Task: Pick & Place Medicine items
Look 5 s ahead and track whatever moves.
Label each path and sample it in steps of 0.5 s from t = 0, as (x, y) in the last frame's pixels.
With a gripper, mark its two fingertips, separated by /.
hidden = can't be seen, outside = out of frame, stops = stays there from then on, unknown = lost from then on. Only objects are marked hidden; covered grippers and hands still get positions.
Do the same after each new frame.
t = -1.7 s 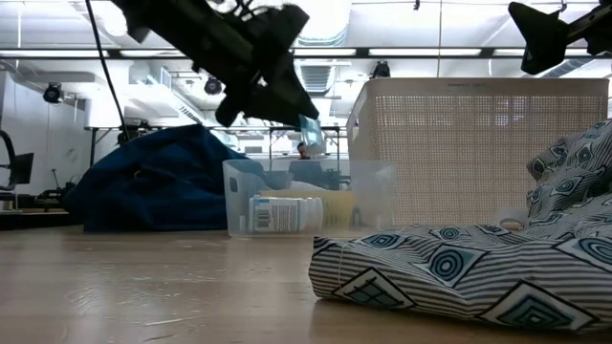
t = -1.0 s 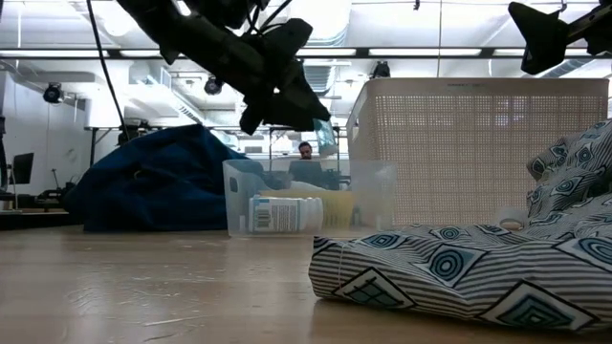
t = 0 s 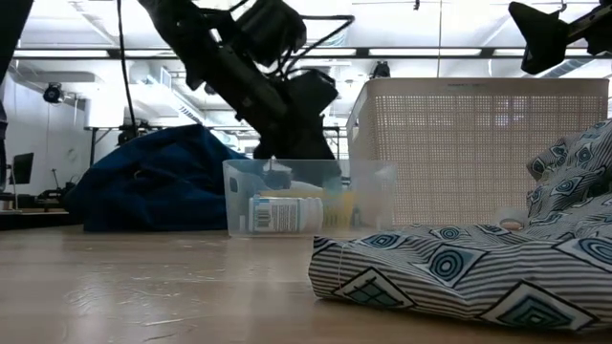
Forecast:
robot's left gripper: (331, 178)/(339, 175) (329, 198)/(337, 197) (329, 199)/(338, 197) (326, 200)/(341, 197) (326, 198)/(341, 194) (328, 182)/(343, 176) (331, 145)/(346, 137) (327, 115)/(343, 106) (323, 66)/(336, 54) (311, 19)/outside (294, 5)/outside

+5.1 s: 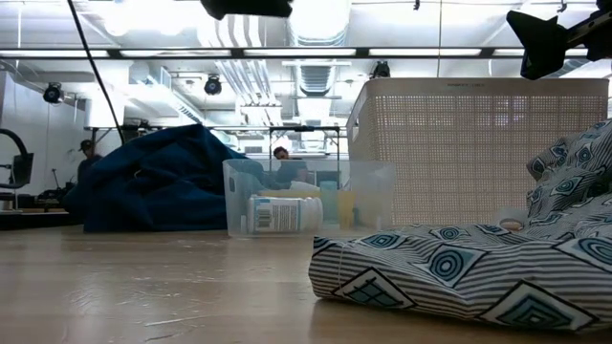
robot's left gripper: (292, 11)/outside (284, 67)/(291, 71) (219, 104)/(228, 106) (181, 140)/(190, 146) (182, 176)/(188, 182) (176, 190)/(180, 197) (187, 139)/(194, 152) (216, 109)/(229, 109) (225, 103)/(248, 97) (223, 108)/(244, 103) (209, 110)/(230, 111)

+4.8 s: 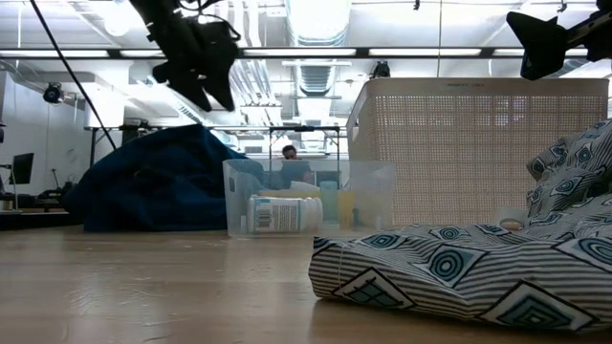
dark blue garment: (164, 183) (164, 183) (164, 183) (164, 183) (164, 184) (164, 187) (163, 192) stops
robot's left gripper: (212, 110)/(234, 110) (204, 111)/(226, 114) (192, 110)/(213, 119) (189, 121)/(209, 128) (187, 131)/(206, 135) (185, 161)/(202, 164) (177, 195)/(195, 195) (171, 209)/(194, 206) (170, 217)/(196, 213) stops

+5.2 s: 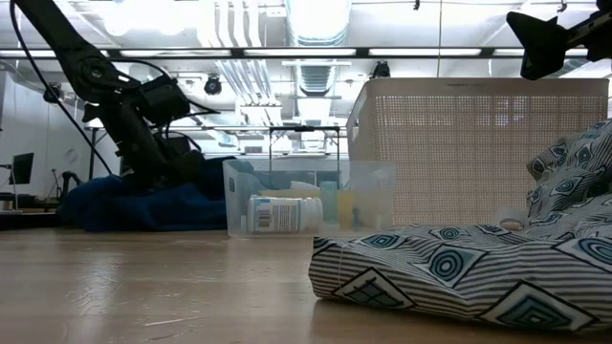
dark blue garment: (163, 197) (163, 197) (163, 197) (163, 197) (163, 197) (163, 196) (172, 179) (184, 156) (195, 132) (205, 118) (204, 109)
robot's left gripper: (169, 215)/(197, 211) (169, 217)/(197, 213) (168, 216)/(198, 212) (170, 215)/(195, 212) (179, 214)/(186, 213) (183, 213)/(186, 212) (195, 181)/(198, 180) (199, 122)/(201, 120) (208, 70)/(210, 69) (213, 36)/(215, 35) (214, 18)/(214, 16)

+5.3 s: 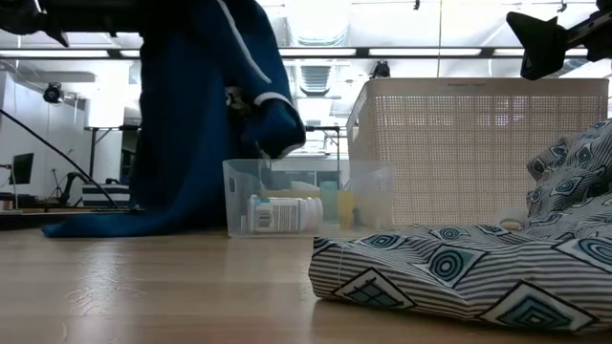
dark blue garment: (202, 107) (185, 110) (160, 116) (140, 118) (121, 121) (110, 122) (106, 121) (129, 119) (178, 124) (231, 122) (255, 121)
robot's left gripper: (205, 15)/(205, 13) (185, 20)/(184, 16) (165, 15)/(162, 9) outside outside outside outside outside outside outside outside

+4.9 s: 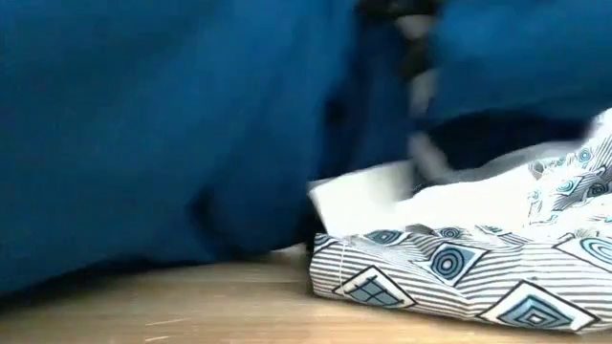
dark blue garment: (253, 119) (263, 129) (438, 134) (400, 91) (371, 63) (357, 58) (365, 62) (381, 77) (395, 95) (409, 113) (405, 135)
robot's left gripper: outside outside outside outside outside outside outside outside outside (406, 50)/(408, 50) (402, 106)/(404, 105)

